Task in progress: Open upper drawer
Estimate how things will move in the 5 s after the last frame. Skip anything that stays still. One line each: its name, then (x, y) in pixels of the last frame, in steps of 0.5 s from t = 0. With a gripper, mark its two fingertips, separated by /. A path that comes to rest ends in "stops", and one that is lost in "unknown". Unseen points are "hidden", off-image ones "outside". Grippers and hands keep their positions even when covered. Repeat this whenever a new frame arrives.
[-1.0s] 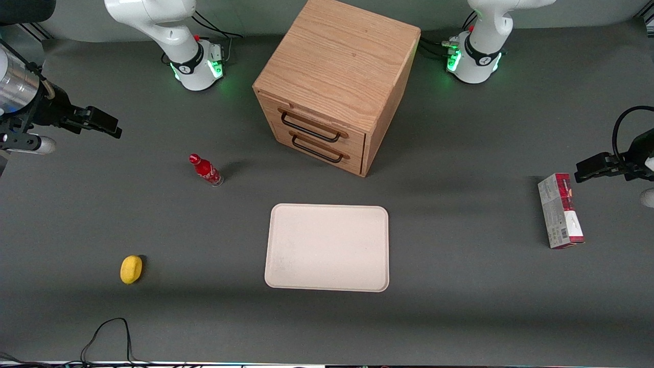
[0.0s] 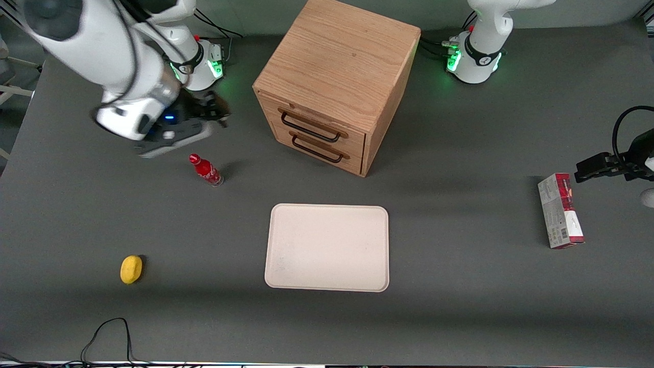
wooden drawer with black handle: (331, 94) (331, 94) (331, 94) (331, 94) (331, 94) (330, 96) (322, 110) (305, 137) (294, 158) stops
gripper: (184, 138)/(221, 124) (269, 125)/(291, 94) (292, 144)/(303, 111) (295, 161)/(304, 130) (298, 158)/(307, 127) (297, 159)/(306, 129) (291, 178)/(300, 147) (270, 211)/(280, 180) (248, 237)/(262, 204) (205, 263)/(228, 228) (113, 204)/(152, 187)

